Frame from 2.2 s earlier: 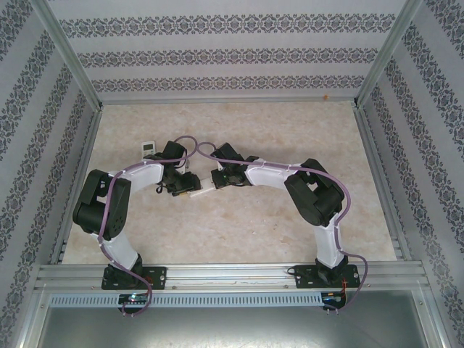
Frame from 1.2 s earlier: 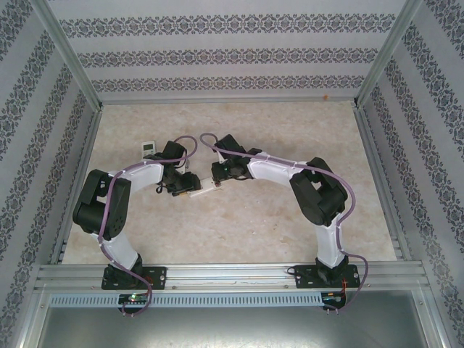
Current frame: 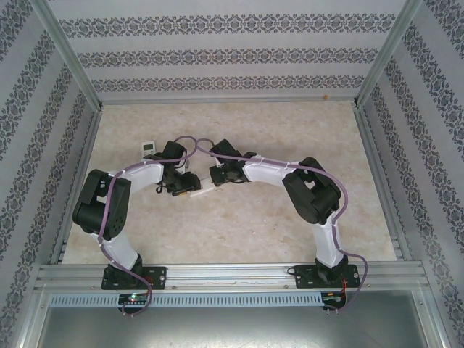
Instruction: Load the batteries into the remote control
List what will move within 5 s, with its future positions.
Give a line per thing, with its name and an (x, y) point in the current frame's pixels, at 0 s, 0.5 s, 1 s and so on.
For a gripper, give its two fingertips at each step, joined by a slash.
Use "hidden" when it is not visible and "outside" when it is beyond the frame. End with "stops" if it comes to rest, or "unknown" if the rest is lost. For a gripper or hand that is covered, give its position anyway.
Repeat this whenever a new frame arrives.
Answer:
robot's left gripper: (187, 192)/(197, 189) (187, 192)/(197, 189) (185, 190)/(201, 187) (179, 176)/(200, 173) (181, 176)/(202, 173) (181, 175)/(203, 172) (179, 175)/(201, 172) (164, 178)/(186, 171) (164, 176)/(185, 168) (166, 178)/(186, 169) (168, 178)/(188, 170)
robot's right gripper: (215, 178)/(218, 177) (217, 181)/(219, 180) (241, 162)/(255, 159) (262, 172)/(283, 169) (267, 183)/(279, 167) (269, 181)/(275, 170) (254, 175)/(255, 161) (228, 181)/(223, 168) (223, 184)/(218, 172) (222, 187)/(217, 175) (221, 189)/(216, 171)

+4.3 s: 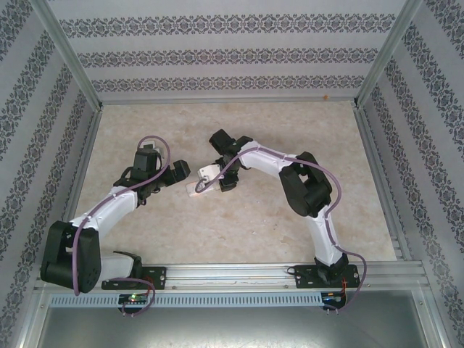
white battery cover: hidden hidden hidden (218, 182) (218, 182) (218, 183) (217, 183) (220, 192) hidden (212, 198) (211, 199)
robot's left gripper: (165, 177)/(186, 169) (166, 177)/(187, 169) (175, 185)/(192, 179) (180, 194)/(195, 189) (181, 195)/(194, 190) (183, 194)/(193, 191) (184, 194)/(194, 191) (184, 192)/(196, 188) (172, 188)/(190, 180) (179, 192)/(191, 179) (186, 184)/(190, 178)
robot's right gripper: (222, 187)/(218, 175) (222, 188)/(217, 172) (215, 172)/(221, 157) (214, 175)/(225, 173) (215, 177)/(224, 175) (214, 177)/(221, 176) (213, 179)/(219, 178) (217, 189)/(228, 188) (211, 192)/(223, 176) (209, 196)/(215, 187) (199, 197)/(208, 193)

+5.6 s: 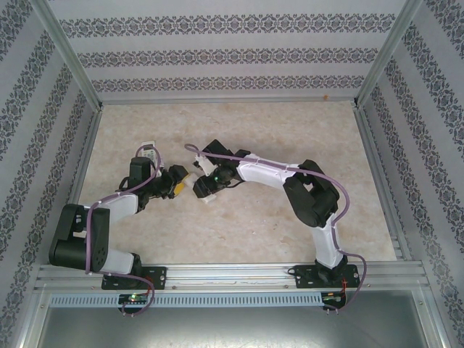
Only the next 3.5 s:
white remote control: (199, 188) (196, 184) (177, 177) (175, 169) (174, 162) (174, 156) stops
white battery cover: (209, 197) (205, 194) (184, 187) hidden hidden hidden hidden hidden
robot's left gripper: (184, 184)/(189, 173) (187, 178)/(189, 175) (175, 173)/(177, 171) (167, 150)/(170, 150) (173, 143)/(176, 145) (176, 142)/(195, 142) (130, 176)/(156, 170) (132, 170)/(157, 167)
robot's right gripper: (198, 193)/(207, 189) (192, 190)/(201, 185) (192, 173)/(207, 167) (225, 172)/(244, 167) (239, 170)/(258, 166) (284, 153)/(307, 156) (302, 163)/(327, 165) (300, 159)/(324, 160)

